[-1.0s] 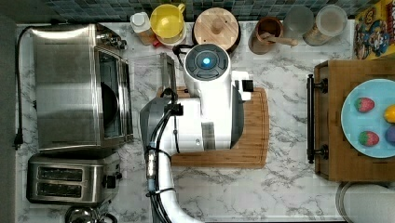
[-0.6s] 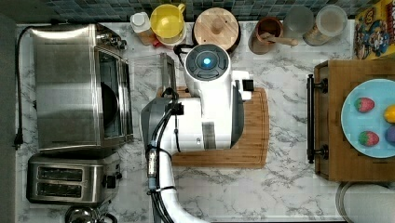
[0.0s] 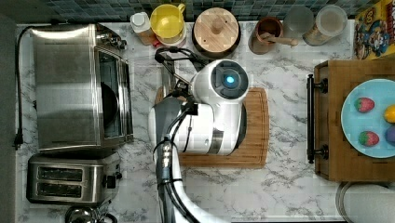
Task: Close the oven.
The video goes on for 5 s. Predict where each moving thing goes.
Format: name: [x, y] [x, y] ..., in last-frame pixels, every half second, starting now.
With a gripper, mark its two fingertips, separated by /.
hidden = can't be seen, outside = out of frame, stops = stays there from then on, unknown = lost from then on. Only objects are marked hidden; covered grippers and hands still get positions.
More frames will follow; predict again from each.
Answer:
glass toaster oven door: [153, 97] [153, 97] [153, 97] [153, 97] [153, 97] [153, 97] [153, 97] [153, 97] [153, 97] [149, 97] [145, 96]
gripper: [196, 97]/[191, 95] [191, 97]/[186, 96] [197, 91]/[192, 90] [186, 95]/[181, 94] [187, 97]/[183, 96] [188, 101]/[184, 100] [183, 101]/[180, 100] [178, 99]/[175, 98] [177, 99]/[174, 97] [176, 98]/[173, 97] [169, 97]/[165, 96]

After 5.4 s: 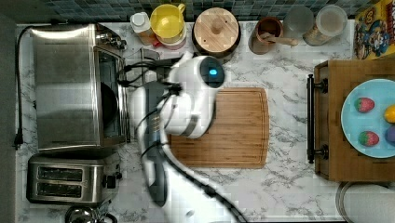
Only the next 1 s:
glass toaster oven door: [142, 96] [129, 96] [115, 96]
gripper: [155, 91]/[150, 92] [106, 98]/[100, 100] [100, 101]/[94, 102]

